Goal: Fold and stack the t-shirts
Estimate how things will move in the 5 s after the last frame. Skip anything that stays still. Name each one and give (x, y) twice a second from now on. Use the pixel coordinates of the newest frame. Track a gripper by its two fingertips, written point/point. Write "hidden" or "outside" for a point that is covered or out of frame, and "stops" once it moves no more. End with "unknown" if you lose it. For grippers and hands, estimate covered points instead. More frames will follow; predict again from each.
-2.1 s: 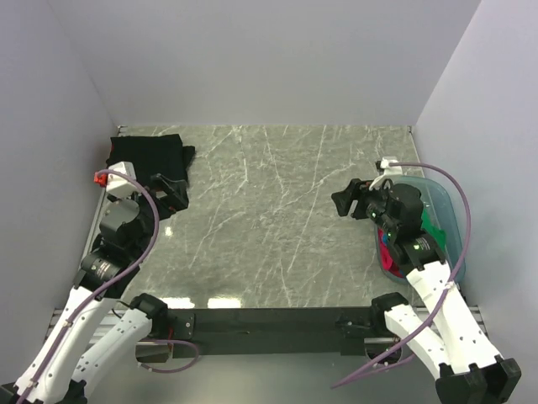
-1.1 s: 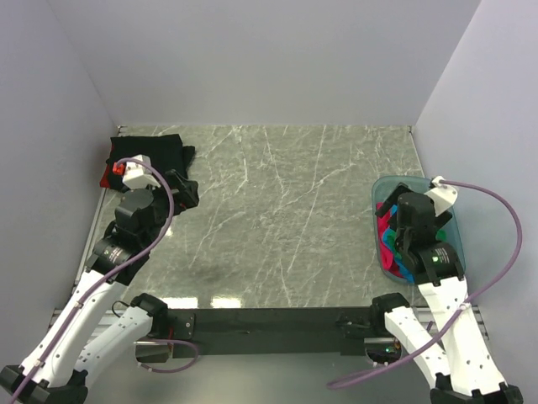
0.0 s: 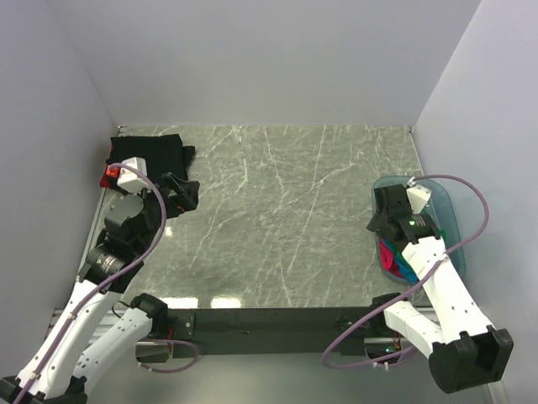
green t-shirt: (419, 236) (419, 236) (421, 231) (408, 182) (337, 183) (263, 201) (260, 202) (259, 202) (258, 201) (261, 198) (270, 208)
robot's left gripper: (169, 189)/(197, 182) (170, 189)/(198, 182) (170, 188)/(198, 182) (173, 189)/(201, 183) (176, 190)/(204, 183) (214, 204)/(241, 202) (242, 225)/(264, 227) (246, 231)/(267, 233) (253, 232)/(267, 233) (252, 226)/(252, 226) (195, 160)/(200, 158)
robot's right gripper: (380, 227)/(397, 237) (393, 237)/(393, 237) (432, 207)/(432, 207) (437, 150)/(437, 150) (315, 119)/(337, 122) (294, 201)/(312, 199) (275, 213)/(288, 210) (276, 220)/(288, 218) (280, 217)/(284, 217) (288, 210)/(288, 210) (341, 157)/(341, 157)

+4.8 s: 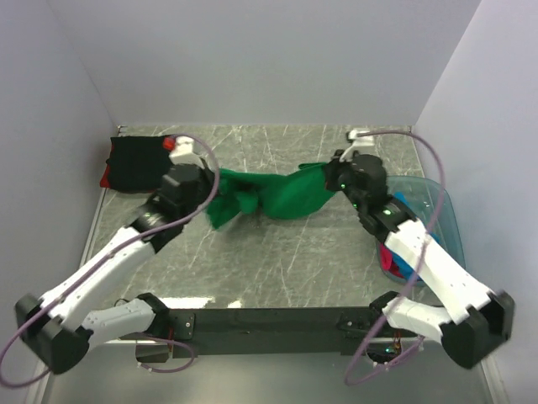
green t-shirt: (269, 194) (272, 237) (280, 239) (285, 228) (285, 224) stops
robot's left gripper: (217, 177)/(218, 177) (185, 180)/(210, 173) (208, 225)/(230, 222) (223, 219)/(244, 217) (229, 179)/(251, 177) (204, 228)/(227, 224) (203, 236)/(224, 231) (209, 233)/(222, 230) (207, 231)/(220, 228) (211, 229)/(215, 228) (211, 230)/(215, 229)
robot's right gripper: (323, 166)/(323, 166) (341, 179)/(341, 179) (349, 186)/(349, 186) (355, 160)/(355, 160) (352, 145)/(352, 145) (332, 174)/(350, 178) (327, 189)/(345, 191) (327, 188)/(344, 191) (325, 193)/(343, 195) stops

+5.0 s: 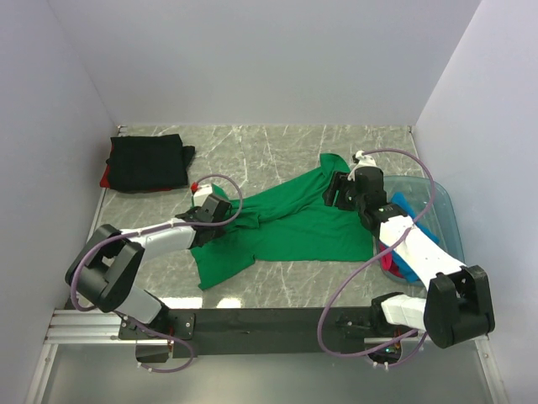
green t-shirt: (284, 223) (284, 223) (284, 223) (284, 223) (282, 218) (275, 224) (269, 230) stops
robot's left gripper: (211, 230)/(216, 229) (211, 228)/(211, 228) (202, 218)/(202, 218) (197, 213)/(197, 213) (186, 199)/(187, 199) (172, 182)/(172, 182) (172, 186)/(172, 186) (174, 187)/(174, 187) stops
robot's right gripper: (323, 194)/(341, 196) (326, 187)/(344, 189) (320, 160)/(337, 162) (316, 162)/(329, 163) (331, 159)/(331, 159) (359, 154)/(359, 154) (322, 219)/(338, 221) (322, 221)/(338, 223) (324, 236)/(340, 240) (331, 240)/(341, 243) (332, 242)/(341, 244)

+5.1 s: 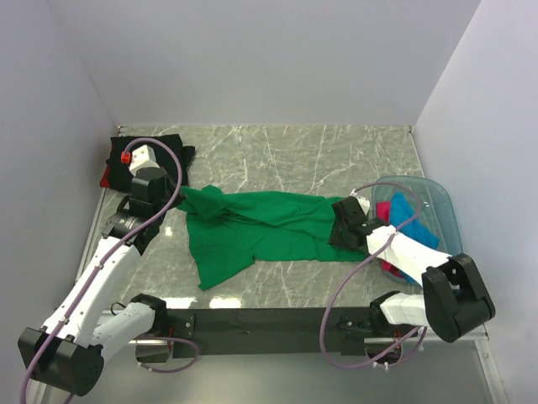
green t-shirt: (269, 230) (269, 230) (269, 230) (268, 227) (267, 225) (267, 189) (270, 145) (260, 119) (263, 179) (269, 227) (271, 140)
robot's left gripper: (178, 187)/(178, 187) (178, 187)/(178, 187) (178, 187)/(178, 187) (174, 186)/(174, 186) (148, 164)/(148, 164) (167, 143)/(167, 143) (188, 56)/(188, 56) (154, 38)/(154, 38) (106, 71)/(106, 71) (139, 57)/(139, 57) (172, 30)/(172, 30)
robot's right gripper: (332, 241)/(341, 244) (331, 240)/(338, 243) (333, 242)/(333, 242) (341, 220)/(341, 220) (371, 176)/(371, 176) (365, 157)/(365, 157) (357, 91)/(357, 91) (387, 75)/(387, 75) (436, 118)/(436, 118) (411, 97)/(411, 97) (379, 58)/(379, 58)

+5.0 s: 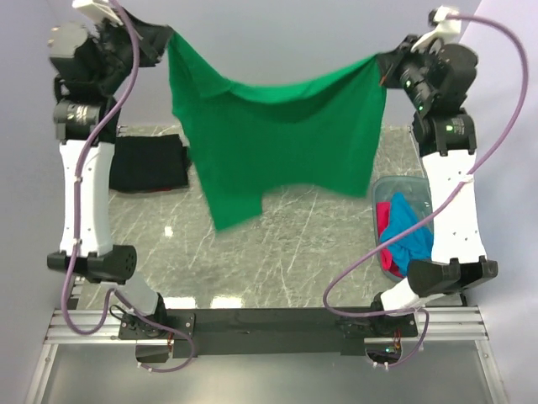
green t-shirt: (271, 135) (259, 118) (270, 184) (272, 187) (275, 190) stops
robot's left gripper: (169, 27)/(170, 27) (161, 105)/(161, 105) (180, 220)/(195, 213) (181, 225)/(200, 215) (192, 240)/(210, 230) (198, 248)/(217, 239) (193, 258)/(214, 247) (212, 259)/(212, 258) (224, 249)/(224, 249) (206, 246)/(206, 246) (195, 242)/(195, 242)
robot's right gripper: (380, 54)/(380, 54) (378, 116)/(378, 116) (356, 207)/(365, 210) (335, 204)/(350, 205) (256, 247)/(267, 243) (239, 246)/(249, 242) (262, 231)/(273, 228) (267, 232)/(278, 229) (267, 232)/(278, 229) (242, 257)/(252, 252) (226, 258)/(236, 252)

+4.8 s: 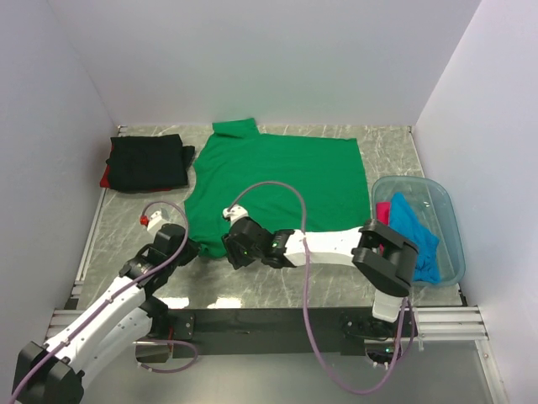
blue t-shirt: (409, 242) (409, 242) (409, 242) (409, 242) (409, 242) (409, 242) (409, 242) (412, 242) (415, 242) (420, 241) (423, 241)
pink-red t-shirt: (390, 240) (390, 240) (390, 240) (390, 240) (390, 240) (390, 240) (390, 240) (392, 240) (394, 240) (398, 240) (401, 240)
robot's left gripper: (197, 244)/(197, 244) (195, 240)/(195, 240) (196, 240)/(196, 240) (196, 257)/(210, 247) (199, 268)/(218, 256) (201, 265)/(210, 259) (205, 262)/(205, 262) (210, 238)/(210, 238) (207, 228)/(207, 228) (206, 223)/(206, 223) (211, 223)/(211, 223)
robot's right gripper: (229, 259)/(239, 253) (222, 257)/(232, 251) (231, 252)/(231, 252) (254, 259)/(255, 259) (265, 258)/(274, 252) (297, 249)/(307, 246) (308, 245)/(319, 244) (331, 243)/(345, 247) (349, 239)/(362, 249) (355, 245)/(370, 256) (363, 246)/(376, 259)

